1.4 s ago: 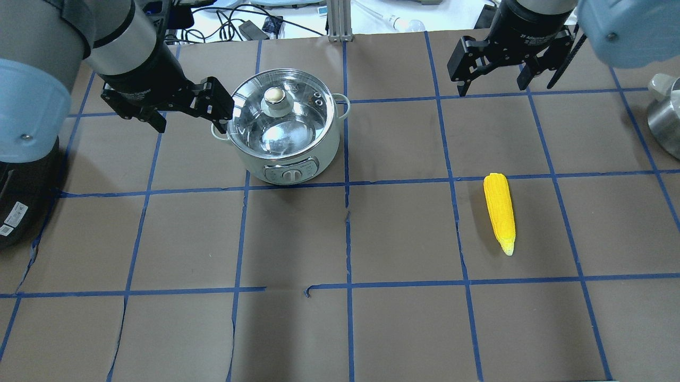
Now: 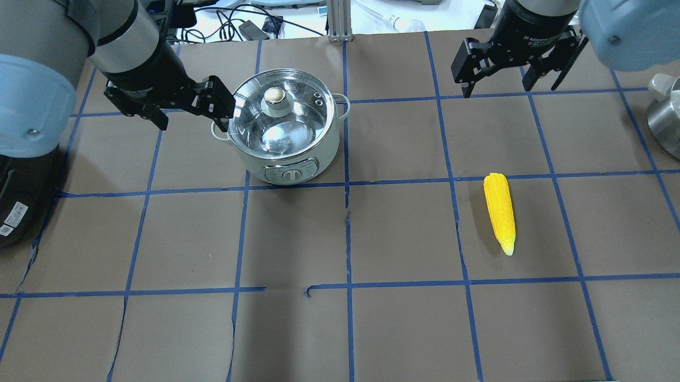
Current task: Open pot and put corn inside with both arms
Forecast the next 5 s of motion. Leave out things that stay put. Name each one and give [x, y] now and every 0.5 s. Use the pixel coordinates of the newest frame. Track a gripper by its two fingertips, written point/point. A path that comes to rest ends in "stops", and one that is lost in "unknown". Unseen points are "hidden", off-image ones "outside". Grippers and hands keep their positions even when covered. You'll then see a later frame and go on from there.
glass pot lid: [280, 112] [280, 112] [280, 112] [280, 112] [280, 112] [279, 106] [276, 98] [274, 90] [208, 77] [142, 108] [140, 151]
yellow corn cob: [499, 213] [499, 213] [499, 213] [499, 213] [499, 213] [493, 191] [485, 162] [477, 134] [427, 91] [322, 83] [276, 111]
robot's left gripper: [168, 126]/[224, 126] [170, 103]/[226, 103] [190, 91]/[241, 86] [226, 64]/[270, 62] [250, 81]/[291, 80] [260, 92]/[299, 91] [265, 96]/[288, 96] [259, 74]/[280, 74] [191, 54]/[212, 54] [128, 90]/[148, 91] [125, 136]/[144, 137]
robot's right gripper: [467, 93]/[523, 87] [469, 108]/[522, 103] [488, 160]/[534, 159] [485, 196]/[525, 194] [480, 205]/[519, 204] [487, 207]/[506, 206] [489, 173]/[503, 172] [468, 129]/[483, 128] [422, 80]/[437, 80] [318, 71]/[334, 73] [268, 99]/[283, 100]

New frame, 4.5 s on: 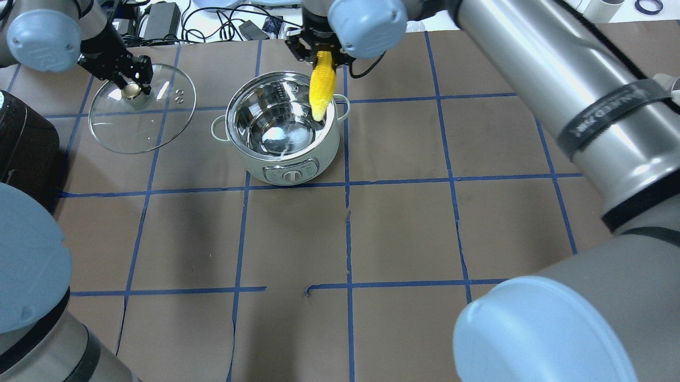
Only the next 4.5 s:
glass pot lid: [142, 108] [140, 151] [148, 170] [153, 178] stops
yellow corn cob: [322, 83] [276, 111] [265, 123] [277, 127] stops
robot's left gripper: [128, 90]/[148, 91] [125, 136]/[144, 137] [133, 155]/[152, 157] [133, 162]/[157, 164] [105, 142]/[145, 146] [75, 119]/[126, 118] [114, 109]/[174, 104] [180, 121]/[240, 118] [144, 120]/[202, 123] [134, 102]/[192, 104]
robot's right gripper: [318, 71]/[334, 73] [268, 99]/[283, 100] [260, 111]/[277, 111] [256, 112]/[281, 112] [257, 100]/[290, 101] [305, 73]/[350, 70] [398, 55]/[451, 49] [467, 89]/[525, 81] [467, 96]/[524, 88] [460, 92]/[517, 85]

